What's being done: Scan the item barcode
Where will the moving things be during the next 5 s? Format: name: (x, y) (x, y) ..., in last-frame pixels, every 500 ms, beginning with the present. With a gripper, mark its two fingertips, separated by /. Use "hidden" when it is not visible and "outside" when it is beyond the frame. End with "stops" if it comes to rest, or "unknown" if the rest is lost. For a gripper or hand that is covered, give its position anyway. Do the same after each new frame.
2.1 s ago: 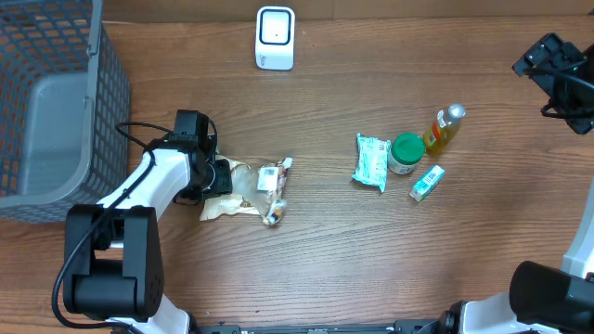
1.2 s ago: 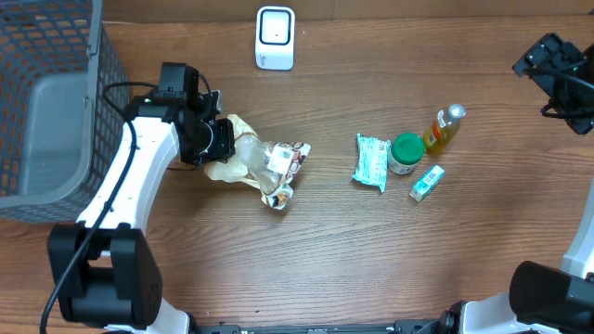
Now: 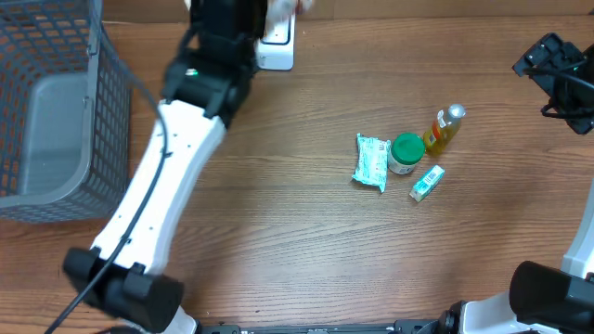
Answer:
beige snack pouch with clear window: (281, 4) (264, 10) (252, 16) (259, 20) (254, 18) (243, 14) (271, 48) (311, 117) (333, 181) (324, 183) (324, 183)
robot's left gripper: outside outside outside (265, 10)/(266, 10) (260, 10)/(260, 10) (244, 0)/(244, 0) (258, 17)/(258, 17) (313, 103)/(314, 104) (325, 143)/(349, 170) (332, 134)/(367, 161) (319, 124)/(358, 147)

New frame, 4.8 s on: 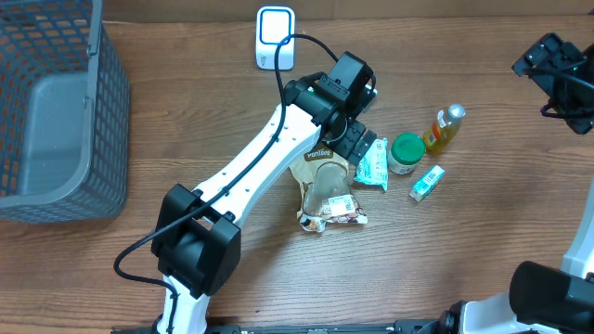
robot's right gripper: (521, 67)/(562, 107) (521, 67)/(562, 107) (521, 67)/(562, 107) (521, 66)/(562, 106) (552, 65)/outside (579, 90)/outside (555, 156)/outside (518, 194)/(572, 226) (507, 220)/(559, 250) (477, 190)/(526, 203) (476, 172)/(529, 162)

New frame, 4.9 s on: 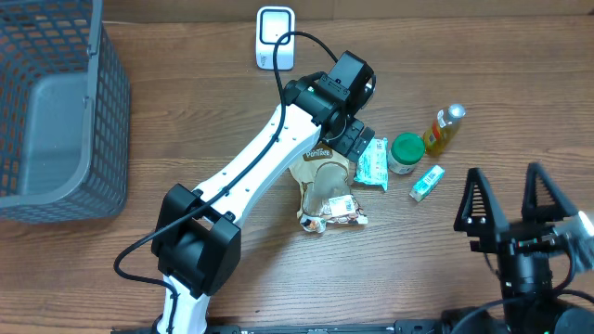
robot's left gripper: (320, 122)/(358, 146) (320, 122)/(358, 146) (320, 122)/(358, 146) (320, 122)/(358, 146) (320, 122)/(358, 146) (320, 122)/(358, 146) (320, 122)/(358, 146) (320, 122)/(358, 146) (313, 126)/(351, 151) (296, 115)/(341, 143) (246, 158)/(289, 175)
robot's right gripper: (477, 169)/(530, 162) (462, 186)/(513, 171) (432, 181)/(476, 173) (417, 188)/(458, 186) stops

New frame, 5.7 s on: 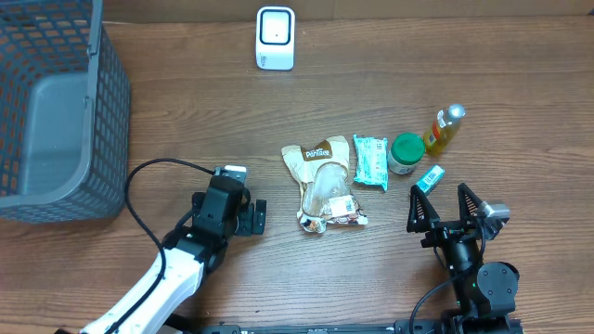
robot's left gripper: (214, 200)/(257, 205) (190, 214)/(232, 212) (183, 225)/(226, 222) (180, 222)/(224, 221) (169, 199)/(217, 201) (154, 195)/(206, 196) (148, 196)/(200, 195) stops

